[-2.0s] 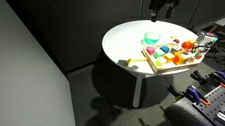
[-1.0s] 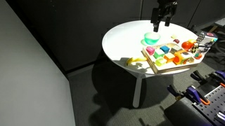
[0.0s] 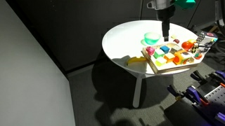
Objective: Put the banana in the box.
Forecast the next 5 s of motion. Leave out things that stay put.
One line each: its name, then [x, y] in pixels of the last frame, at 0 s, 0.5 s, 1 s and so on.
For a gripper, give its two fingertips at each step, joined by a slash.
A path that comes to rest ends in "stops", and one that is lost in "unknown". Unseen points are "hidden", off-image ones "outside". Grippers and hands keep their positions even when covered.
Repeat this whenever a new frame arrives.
gripper: [167, 32]/[167, 40] [167, 33]/[168, 41] [167, 33]/[168, 41] [159, 37]/[161, 45] [147, 40]/[151, 48] [139, 43]/[144, 51] [137, 48]/[141, 55] [135, 50]/[140, 57] [135, 52]/[139, 59] [135, 54]/[139, 60] [136, 56]/[139, 60]

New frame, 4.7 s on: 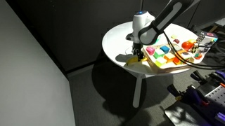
yellow banana: [136, 60] [136, 59] [135, 56] [136, 53] [137, 50] [140, 47] [145, 45] [152, 44] [159, 45] [162, 49] [160, 54]
gripper: [135, 54]/[139, 60] [137, 56]/[138, 59] [136, 54]/[137, 57] [134, 51]/[136, 53] [137, 47]/[138, 50] [141, 45]/[142, 48] [148, 43]/[147, 46] [156, 43]/[154, 45] [163, 45]/[160, 47] [168, 48]/[164, 50] [169, 42]/[161, 46]

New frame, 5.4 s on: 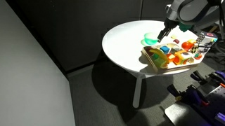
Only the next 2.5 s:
gripper: [166, 36]/[159, 42] [167, 35]/[160, 41] [164, 33]/[156, 38] [169, 35]/[161, 40] [173, 31]/[166, 36] [175, 22]/[167, 27]

